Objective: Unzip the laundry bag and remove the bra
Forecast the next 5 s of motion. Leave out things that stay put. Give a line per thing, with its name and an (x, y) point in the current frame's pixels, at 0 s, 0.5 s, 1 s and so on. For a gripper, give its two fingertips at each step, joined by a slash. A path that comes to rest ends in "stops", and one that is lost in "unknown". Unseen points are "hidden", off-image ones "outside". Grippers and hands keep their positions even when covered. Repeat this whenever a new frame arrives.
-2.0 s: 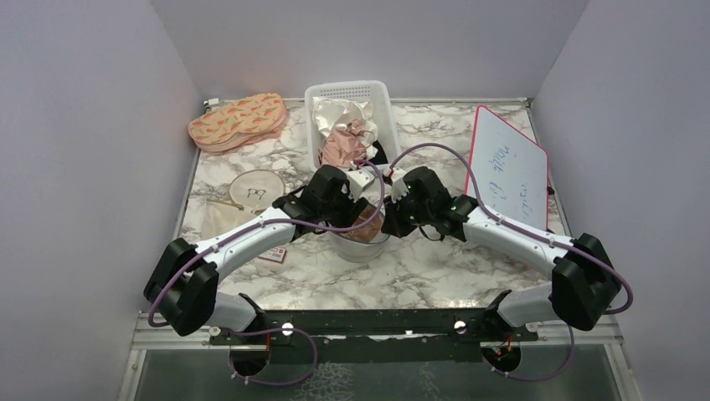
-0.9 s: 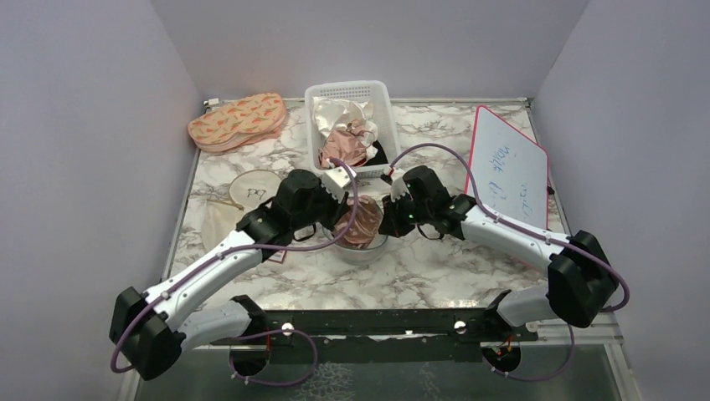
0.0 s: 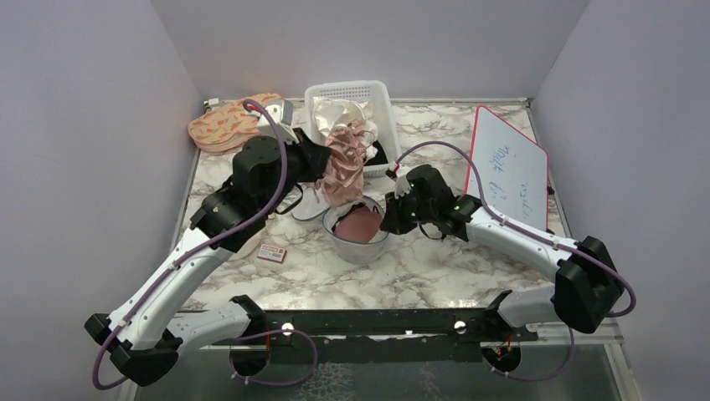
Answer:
shiny pink satin bra: (344, 165) (344, 125) (346, 124) (345, 141) stops
pink bra with black straps: (357, 224) (357, 224) (357, 224) (357, 224) (357, 224) (359, 227) (362, 236) stops
round white mesh laundry bag: (344, 224) (344, 224) (343, 224) (343, 224) (343, 224) (349, 225) (355, 230) stops
robot's left gripper: (327, 148)/(330, 148) (332, 91)/(335, 91) (329, 92)/(331, 92) (337, 144)/(339, 143) (318, 127)/(340, 125) (313, 202)/(337, 206) (343, 233)/(359, 242) (363, 233)/(375, 251) (371, 226)/(375, 235) (363, 215)/(372, 231) (355, 219)/(365, 235)
robot's right gripper: (380, 227)/(382, 226) (379, 227)/(381, 226) (378, 224)/(380, 223) (378, 224)/(380, 223) (378, 225)/(380, 224) (379, 237)/(387, 232) (385, 261)/(392, 258) (382, 257)/(387, 255) stops

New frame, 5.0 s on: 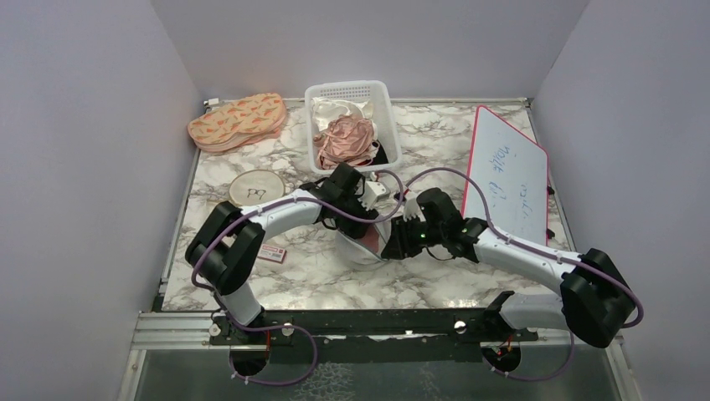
pink bra with black straps: (364, 235) (359, 231) (356, 237) (357, 246) (351, 231) (345, 207) (347, 202) (345, 200) (343, 200) (341, 197) (330, 167)
round white mesh laundry bag: (358, 230) (356, 229) (354, 233) (353, 244) (351, 249) stops
robot's left gripper: (356, 223)/(363, 234) (358, 220)/(360, 222) (352, 224)/(353, 226) (356, 244)/(357, 246) (338, 222)/(340, 224) (329, 197)/(332, 197) (328, 198)/(330, 198) (327, 197)/(330, 197) (324, 197)/(326, 197) (324, 195)/(326, 195) (297, 188)/(324, 184)
robot's right gripper: (382, 255)/(387, 252) (379, 249)/(384, 246) (383, 241)/(388, 239) (384, 225)/(388, 224) (390, 225)/(391, 225) (387, 230)/(391, 229) (373, 217)/(382, 211) (364, 214)/(370, 209) (364, 212)/(370, 207) (354, 211)/(357, 208) (338, 159)/(338, 159)

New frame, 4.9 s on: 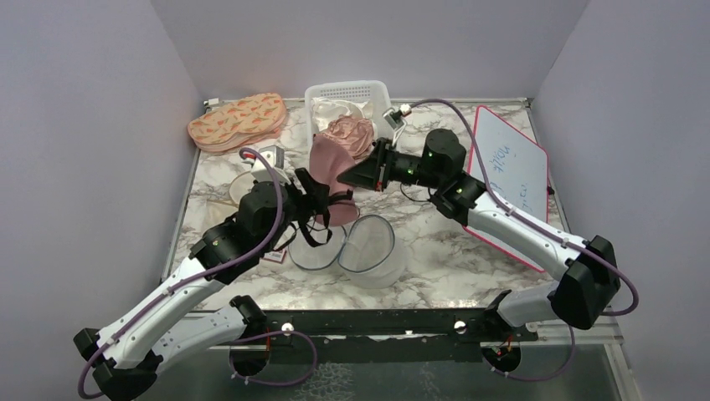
pink bra with black straps: (332, 182) (326, 112) (325, 72) (361, 55) (356, 63) (355, 56) (353, 55) (343, 75) (342, 103) (345, 118) (347, 124)
robot's left gripper: (304, 190)/(327, 186) (268, 189)/(299, 182) (270, 190)/(303, 185) (273, 189)/(307, 183) (279, 188)/(313, 184) (280, 187)/(314, 183) (282, 187)/(316, 183) (282, 187)/(316, 183) (280, 188)/(315, 185) (286, 194)/(322, 192) (301, 208)/(335, 210)
robot's right gripper: (339, 176)/(339, 175) (330, 80)/(331, 80) (348, 1)/(348, 1) (358, 1)/(358, 0) (344, 33)/(345, 33) (349, 3)/(349, 3) outside (339, 40)/(339, 40) (347, 90)/(348, 90) (362, 123)/(363, 123) (359, 138)/(367, 139)

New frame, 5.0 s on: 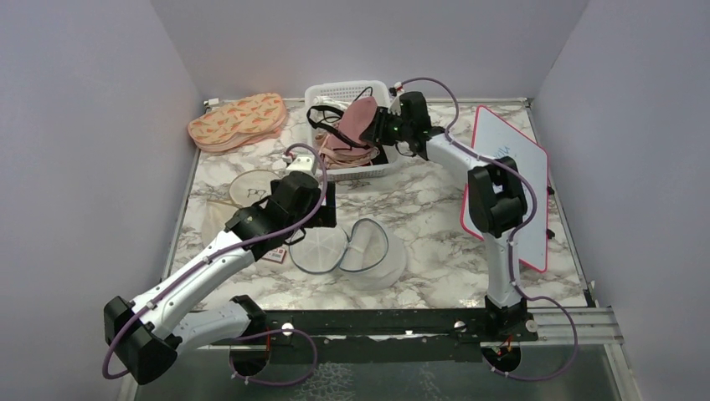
round white mesh laundry bag: (349, 251) (349, 251) (349, 251) (350, 250) (351, 244) (354, 238) (365, 243) (370, 252) (369, 260) stops
robot's left gripper: (300, 207)/(335, 209) (292, 244)/(324, 236) (286, 263)/(307, 254) (290, 267)/(302, 261) (297, 253)/(299, 252) (305, 211)/(307, 211) (338, 217)/(340, 219) (384, 261)/(385, 263) (389, 276)/(390, 278) (373, 248)/(388, 267) (309, 188)/(341, 197)
robot's right gripper: (359, 138)/(367, 139) (363, 122)/(384, 121) (384, 174)/(404, 170) (399, 175)/(420, 167) (403, 180)/(424, 171) (403, 199)/(423, 191) (401, 209)/(420, 201) (413, 196)/(436, 187) (423, 189)/(448, 180) (427, 189)/(454, 180) (429, 192)/(458, 180)

